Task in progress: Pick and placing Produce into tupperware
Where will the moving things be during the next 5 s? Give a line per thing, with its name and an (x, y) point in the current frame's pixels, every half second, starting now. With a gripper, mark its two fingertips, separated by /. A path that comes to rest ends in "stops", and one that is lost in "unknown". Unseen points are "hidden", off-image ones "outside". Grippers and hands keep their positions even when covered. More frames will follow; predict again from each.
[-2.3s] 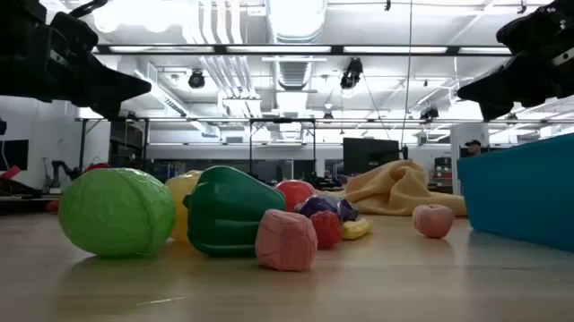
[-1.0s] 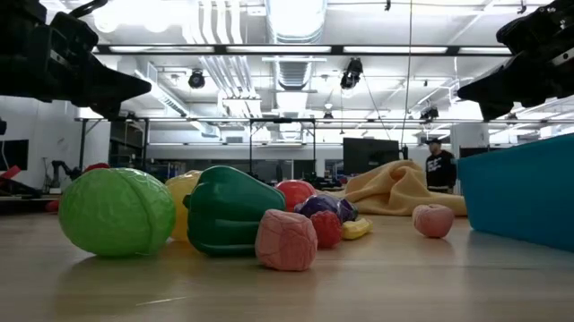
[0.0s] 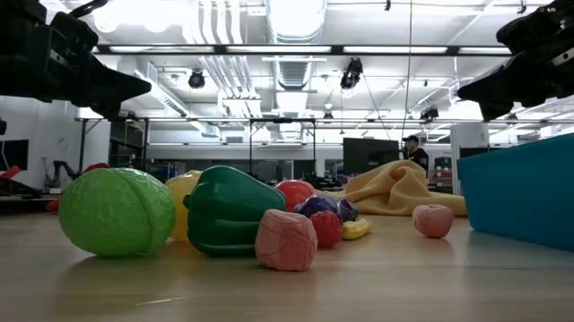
robot's left gripper: (144, 97)/(144, 97) (144, 98)/(144, 98) (144, 98)/(144, 98) (144, 98)/(144, 98) (144, 98)/(144, 98) (144, 98)/(144, 98) (144, 98)/(144, 98) (144, 96)/(144, 96) (146, 78)/(146, 78) (139, 17)/(138, 16) (162, 2)/outside
robot's right gripper: (459, 95)/(459, 95) (459, 95)/(459, 95) (459, 95)/(459, 95) (459, 95)/(459, 95) (459, 95)/(459, 95) (459, 95)/(459, 95) (459, 95)/(459, 95) (459, 95)/(459, 95) (455, 74)/(455, 74) (465, 8)/(460, 13) outside

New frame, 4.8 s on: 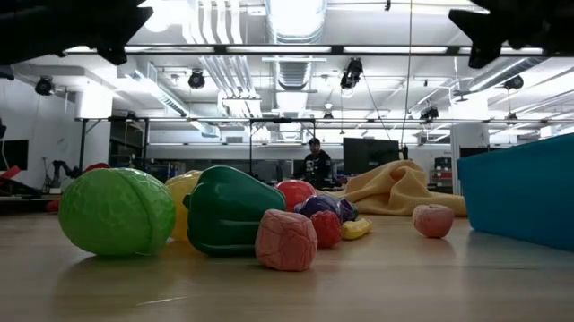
small pink peach: (433, 221) (433, 221) (433, 221) (433, 221) (433, 221) (433, 221) (433, 221) (433, 221) (433, 221) (432, 220) (432, 209)
robot's left gripper: (155, 16)/(149, 5) (174, 0)/outside (177, 4)/outside (176, 2)/outside (182, 6)/outside (181, 2)/outside (183, 3)/outside stops
robot's right gripper: outside/(447, 11) outside/(391, 2) (388, 7)/(377, 26) (393, 54)/(383, 70) (419, 71)/(402, 81) (417, 96)/(401, 105) (430, 170)/(411, 168) (435, 210)/(413, 202) (440, 221)/(417, 211) (433, 225)/(413, 215) (432, 225)/(421, 220)

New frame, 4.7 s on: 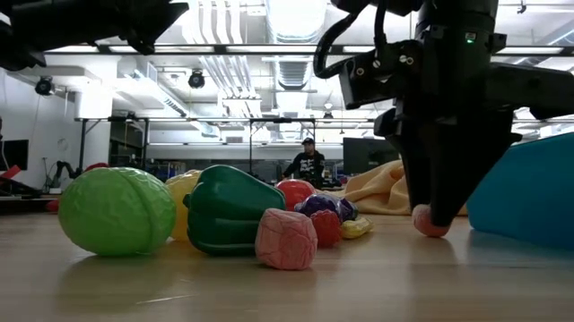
small pink peach: (432, 220) (431, 201) (430, 182) (438, 111) (476, 102) (499, 142) hidden hidden hidden hidden hidden
robot's right gripper: (434, 226)/(417, 218) (430, 224)/(423, 221) (427, 198)/(421, 196) (429, 107)/(425, 108) (475, 96)/(470, 97) (505, 153)/(499, 153) (500, 157)/(492, 157) (500, 158)/(489, 157) (462, 145)/(452, 143) (361, 32)/(352, 47) (319, 62)/(317, 74)

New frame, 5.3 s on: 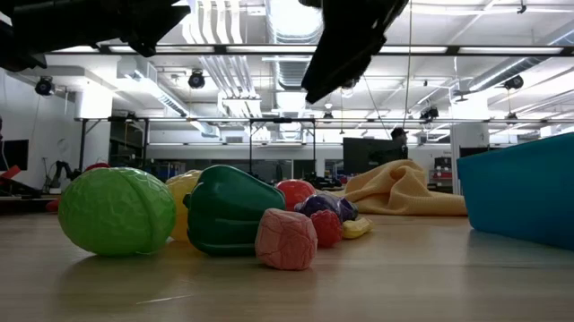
red tomato: (294, 199) (294, 199) (294, 199) (295, 199) (296, 198) (296, 196) (347, 155) (410, 106) (473, 75) (495, 119) (512, 155)
robot's right gripper: (302, 90)/(306, 102) (292, 155)/(297, 159) (280, 188)/(286, 185) (282, 215)/(286, 206) (283, 215)/(286, 208) (284, 214)/(287, 207) (305, 144)/(309, 148) (394, 73)/(390, 88) (470, 82)/(458, 93) (512, 143)/(497, 147) (511, 169)/(495, 172)

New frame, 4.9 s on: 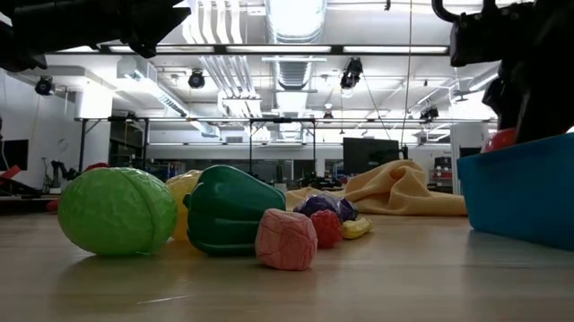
pink veined toy vegetable: (286, 240) (286, 240) (286, 240) (286, 240) (286, 240) (286, 240) (286, 240) (286, 240) (286, 240) (287, 239) (354, 237)
robot's right gripper: (514, 168)/(498, 170) (514, 173)/(496, 175) (473, 101)/(455, 117) (385, 7)/(367, 37) (350, 89)/(342, 99) (269, 78)/(266, 104) (231, 150)/(239, 152) (230, 184)/(245, 178) (228, 206)/(246, 195) (222, 232)/(243, 216) (225, 257)/(243, 234)

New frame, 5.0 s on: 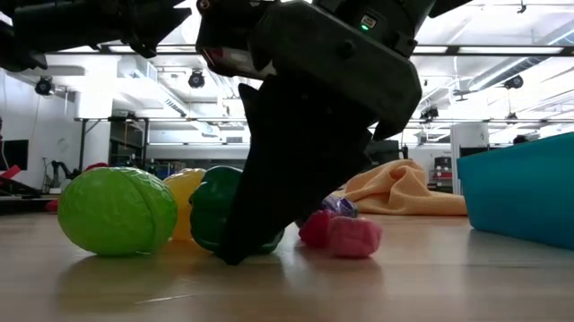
green bell pepper: (237, 210) (237, 210) (234, 203) (227, 190) (218, 172) (212, 184) (205, 196) (201, 203) stops
light green melon: (117, 212) (117, 212) (117, 212) (117, 212) (117, 212) (106, 212) (96, 212) (71, 211) (80, 210) (96, 212) (96, 212)
yellow lemon: (192, 205) (192, 205) (189, 204) (186, 204) (182, 205) (180, 204) stops
robot's right gripper: (225, 257)/(243, 234) (225, 253)/(244, 233) (248, 249)/(254, 238) (250, 197)/(254, 194) (251, 196)/(254, 194) (250, 195)/(253, 194) (245, 192)/(248, 191) (244, 193)/(248, 191) (252, 201)/(258, 196) (190, 161)/(220, 173) (188, 177)/(221, 181)

